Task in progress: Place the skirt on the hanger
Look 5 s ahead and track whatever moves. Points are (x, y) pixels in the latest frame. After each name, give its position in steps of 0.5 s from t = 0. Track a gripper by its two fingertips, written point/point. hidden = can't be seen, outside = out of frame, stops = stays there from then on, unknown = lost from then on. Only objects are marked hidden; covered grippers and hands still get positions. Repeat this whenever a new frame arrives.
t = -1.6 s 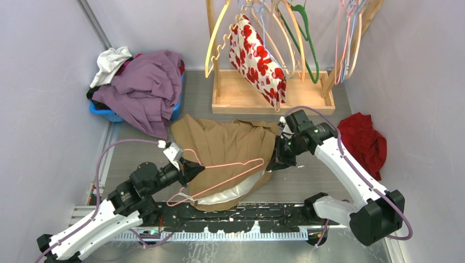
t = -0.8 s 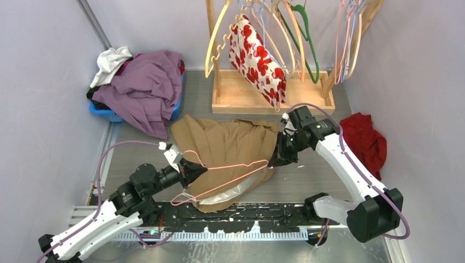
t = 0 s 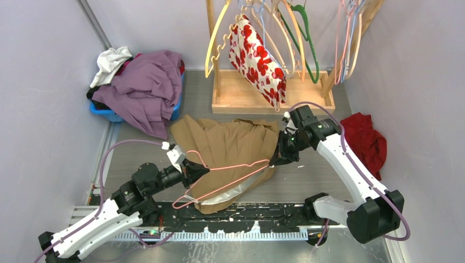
robot's right gripper: (271, 164)/(271, 164) (272, 168)/(273, 169) (269, 183)/(270, 183) (248, 188)/(250, 187) (252, 192)/(255, 191) (252, 196)/(258, 194) (254, 190)/(260, 189) (254, 186)/(260, 186) (254, 187)/(256, 187) (259, 184)/(259, 184) (271, 176)/(271, 176)

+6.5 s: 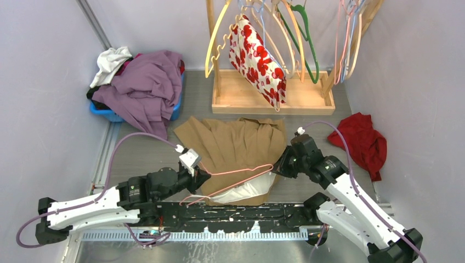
robot's right gripper: (271, 169)/(271, 169) (272, 170)/(272, 171) (272, 173)/(273, 174) (276, 179)/(277, 180) (281, 182)/(283, 183) (253, 176)/(255, 175) (247, 197)/(250, 196) (259, 194)/(262, 194) (264, 197)/(268, 197) (267, 193)/(271, 193) (266, 189)/(270, 190)

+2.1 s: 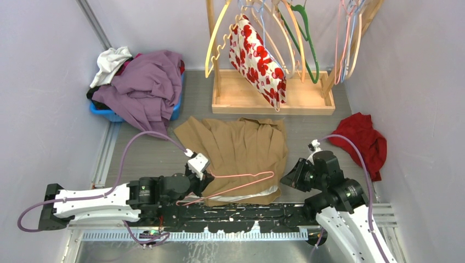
robot's right gripper: (281, 180)/(282, 181) (247, 181)/(249, 180) (254, 195)/(257, 194) (259, 195)/(263, 195) (266, 196)/(270, 196) (267, 191)/(271, 192) (265, 189)/(269, 190) (264, 189)/(268, 189) (266, 187)/(269, 187) (266, 185)/(266, 185) (276, 181)/(276, 181)

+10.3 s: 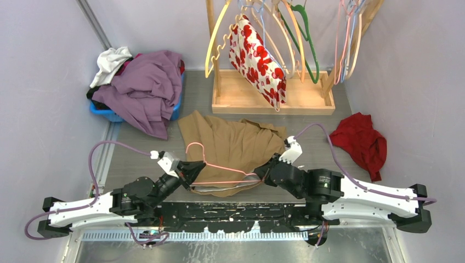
brown pleated skirt: (230, 153) (231, 153) (231, 152) (231, 152) (232, 153) (232, 153) (232, 156) (232, 161) stops
pink wire hanger: (216, 171) (217, 171) (218, 169) (218, 168) (219, 166) (219, 166) (217, 165) (216, 169) (222, 169) (227, 169) (227, 169)
robot's left gripper: (205, 162)/(206, 162) (207, 161)/(207, 161) (208, 160)/(208, 161) (207, 158)/(207, 159) (206, 157)/(207, 158) (207, 158)/(207, 158) (212, 159)/(213, 159) (213, 159)/(213, 159) (213, 159)/(213, 159) (215, 161)/(216, 161) (220, 161)/(220, 162)
robot's right gripper: (256, 170)/(256, 170) (265, 172)/(266, 172) (265, 172)/(265, 172) (263, 167)/(263, 168) (268, 168)/(269, 168) (271, 171)/(272, 171) (273, 171)/(273, 171) (277, 165)/(277, 165) (263, 163)/(269, 166) (268, 169)/(276, 172) (261, 180)/(272, 181)

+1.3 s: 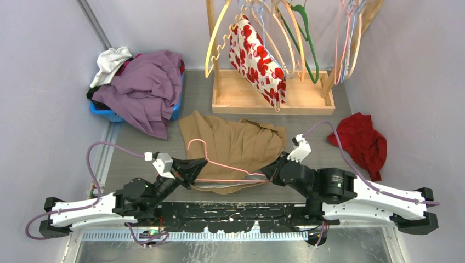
brown pleated skirt: (231, 152) (232, 152) (232, 153) (232, 154) (232, 159) (232, 162) stops
robot's left gripper: (207, 159)/(208, 159) (206, 157)/(206, 157) (207, 158)/(207, 158) (208, 157)/(208, 158) (211, 158)/(212, 158) (214, 160)/(214, 160) (213, 160)/(214, 160) (218, 164)/(218, 164) (215, 154)/(217, 155) (197, 159)/(211, 161) (194, 161)/(207, 162)
robot's right gripper: (262, 169)/(263, 169) (266, 167)/(267, 167) (270, 170)/(271, 170) (272, 173)/(272, 173) (278, 167)/(279, 168) (270, 157)/(271, 158) (267, 167)/(275, 171) (264, 174)/(273, 177) (243, 177)/(255, 177) (240, 158)/(247, 160) (232, 159)/(239, 162)

